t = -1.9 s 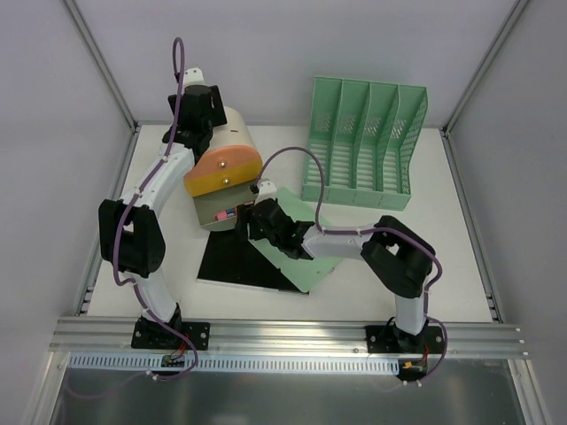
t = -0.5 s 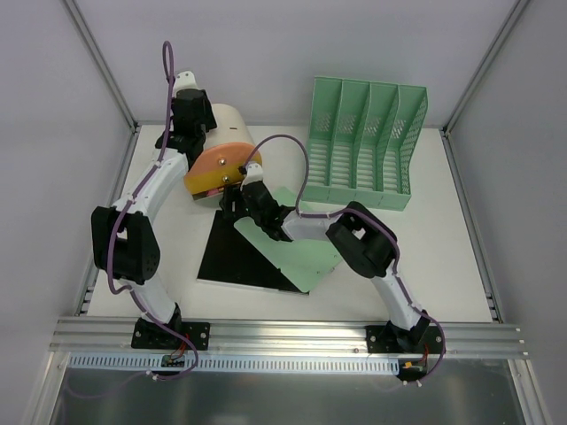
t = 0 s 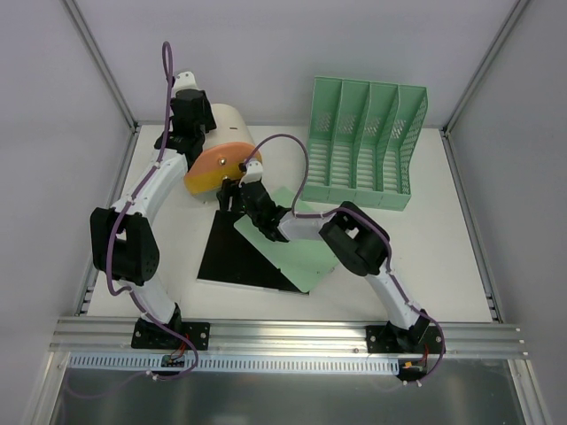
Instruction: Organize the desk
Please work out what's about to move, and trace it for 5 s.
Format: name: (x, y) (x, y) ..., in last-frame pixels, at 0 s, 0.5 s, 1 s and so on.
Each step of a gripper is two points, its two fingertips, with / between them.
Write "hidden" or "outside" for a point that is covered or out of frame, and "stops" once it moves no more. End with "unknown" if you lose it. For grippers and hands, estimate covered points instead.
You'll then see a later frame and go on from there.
robot's left gripper: (195, 119)/(208, 116) (196, 119)/(208, 116) (191, 120)/(214, 115) (182, 114)/(213, 105) (239, 166)/(270, 172) (253, 200)/(281, 206) (255, 206)/(282, 212) (252, 220)/(279, 223) (248, 234)/(273, 234) (253, 238)/(270, 239) (255, 238)/(268, 239)
robot's right gripper: (219, 193)/(238, 190) (221, 192)/(240, 189) (233, 192)/(254, 186) (284, 214)/(306, 210) (323, 258)/(339, 264) (335, 266)/(348, 280) (333, 260)/(342, 275) (331, 256)/(339, 272) (329, 255)/(336, 271) (327, 252)/(334, 268) (322, 252)/(326, 262)

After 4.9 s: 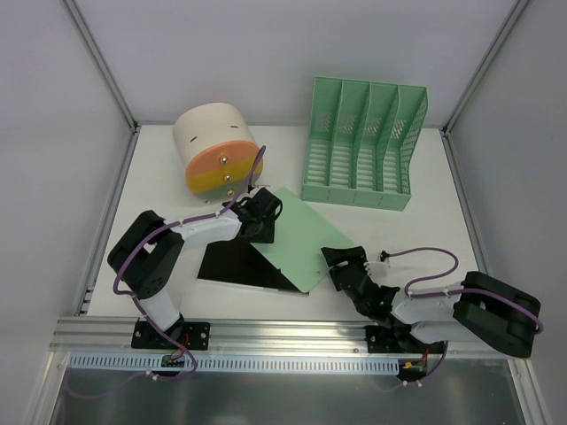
green clipboard: (294, 239) (291, 237) (303, 238) (312, 223) (329, 205) (372, 173) (424, 164) (444, 156) (436, 142) (431, 133) (424, 130)
robot's left gripper: (254, 238)/(269, 239) (254, 239)/(267, 240) (253, 220)/(275, 221) (246, 207)/(270, 209) (224, 200)/(252, 201) (211, 194)/(242, 197) (229, 175)/(261, 181) (239, 159)/(271, 165) (248, 148)/(279, 153) (257, 140)/(288, 144) (261, 137)/(291, 141)
robot's right gripper: (323, 249)/(329, 264) (320, 256)/(321, 257) (334, 255)/(335, 255) (348, 239)/(349, 240) (352, 207)/(354, 207) (398, 177)/(400, 177) (454, 172)/(456, 172) (459, 162)/(461, 162) (448, 146)/(451, 147) (452, 129)/(455, 129) (443, 120)/(445, 121)

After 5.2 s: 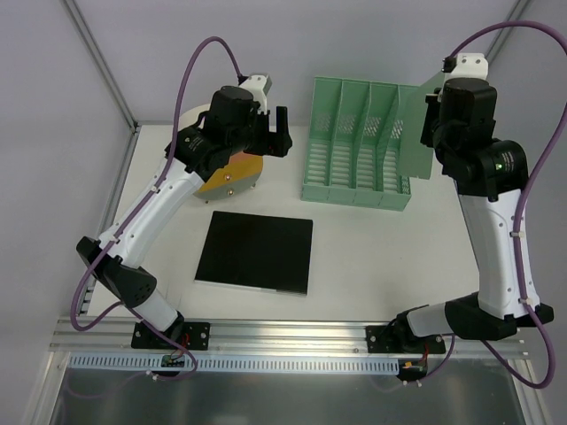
green clipboard: (420, 129) (413, 135) (407, 142) (404, 144) (402, 144) (400, 143) (398, 140) (399, 137) (408, 137) (413, 137) (413, 137)
robot's left gripper: (262, 138)/(291, 142) (260, 137)/(289, 140) (261, 136)/(289, 140) (262, 138)/(290, 141) (263, 139)/(291, 142) (263, 139)/(291, 143) (264, 140)/(292, 144) (266, 143)/(293, 146) (261, 154)/(288, 157) (235, 194)/(263, 196) (207, 237)/(235, 233)
robot's right gripper: (438, 122)/(441, 123) (430, 128)/(432, 128) (422, 131)/(424, 131) (419, 132)/(421, 132) (417, 131)/(419, 132) (413, 131)/(415, 131) (402, 136)/(418, 137) (411, 129)/(429, 131) (400, 167)/(419, 170) (356, 222)/(373, 222) (315, 265)/(329, 265)

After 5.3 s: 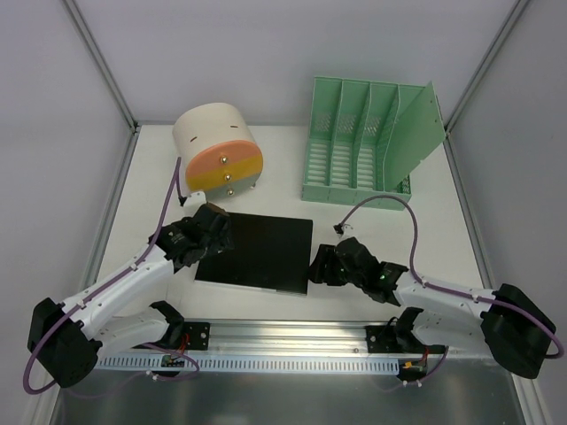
black folder: (256, 252) (256, 252) (254, 252) (252, 251) (250, 251) (248, 252) (268, 238) (293, 232) (307, 233) stops
robot's left gripper: (198, 247)/(226, 240) (192, 260)/(219, 250) (193, 260)/(219, 249) (199, 261)/(222, 251) (205, 259)/(223, 251) (209, 259)/(224, 252) (222, 235)/(248, 232) (243, 248)/(277, 265) (259, 259)/(289, 283) (284, 271)/(309, 301) (295, 266)/(316, 296)
robot's right gripper: (305, 273)/(318, 274) (296, 277)/(308, 279) (293, 279)/(304, 281) (291, 279)/(301, 281) (287, 280)/(296, 283) (287, 282)/(287, 282) (297, 263)/(297, 263) (321, 268)/(321, 268) (332, 261)/(332, 261) stops

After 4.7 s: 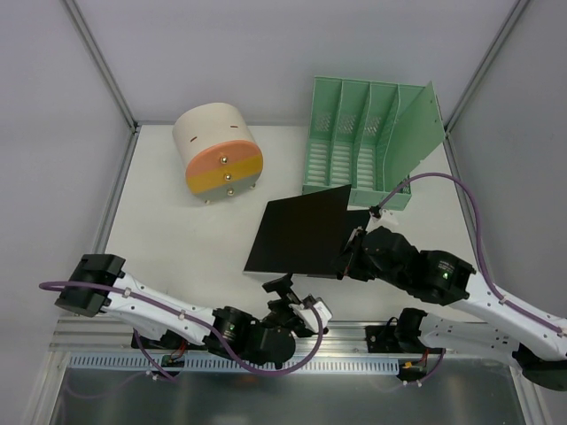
black folder: (307, 234) (307, 233) (307, 232) (310, 236) (313, 240) (332, 192) (360, 123) (378, 74) (377, 75) (372, 72) (369, 84)
robot's left gripper: (293, 272)/(316, 302) (296, 258)/(318, 287) (304, 254)/(322, 279) (315, 256)/(319, 261) (317, 257)/(318, 259) (321, 238)/(322, 239) (331, 156)/(333, 157) (360, 110)/(362, 111) (371, 103)/(373, 104) (366, 92)/(368, 93) (369, 101)/(371, 102)
robot's right gripper: (333, 261)/(333, 261) (333, 261)/(333, 261) (332, 260)/(332, 260) (332, 259)/(332, 259) (329, 252)/(345, 257) (399, 222)/(421, 231) (416, 224)/(443, 232) (417, 231)/(445, 238) (418, 237)/(446, 243) (413, 241)/(441, 246) (407, 242)/(435, 246)

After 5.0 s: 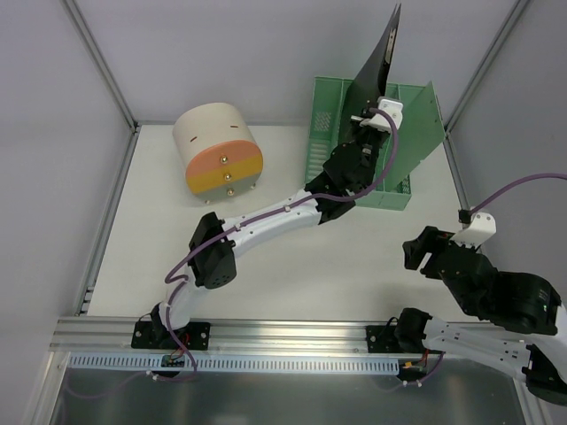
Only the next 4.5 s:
black folder: (369, 84) (363, 99) (360, 112) (356, 123) (354, 130) (345, 130) stops
robot's left gripper: (369, 101)/(371, 102) (364, 112)/(366, 113) (362, 124)/(363, 124) (358, 135)/(360, 136) (348, 136)/(366, 139) (336, 133)/(369, 139) (326, 107)/(368, 113) (274, 78)/(325, 91) (216, 86)/(262, 98) (211, 87)/(251, 94)
robot's right gripper: (407, 242)/(435, 246) (404, 244)/(431, 247) (399, 244)/(426, 248) (397, 247)/(424, 250) (396, 247)/(422, 250) (394, 246)/(420, 249) (393, 245)/(419, 247) (382, 221)/(415, 222) (355, 142)/(389, 147) (342, 112)/(375, 115)

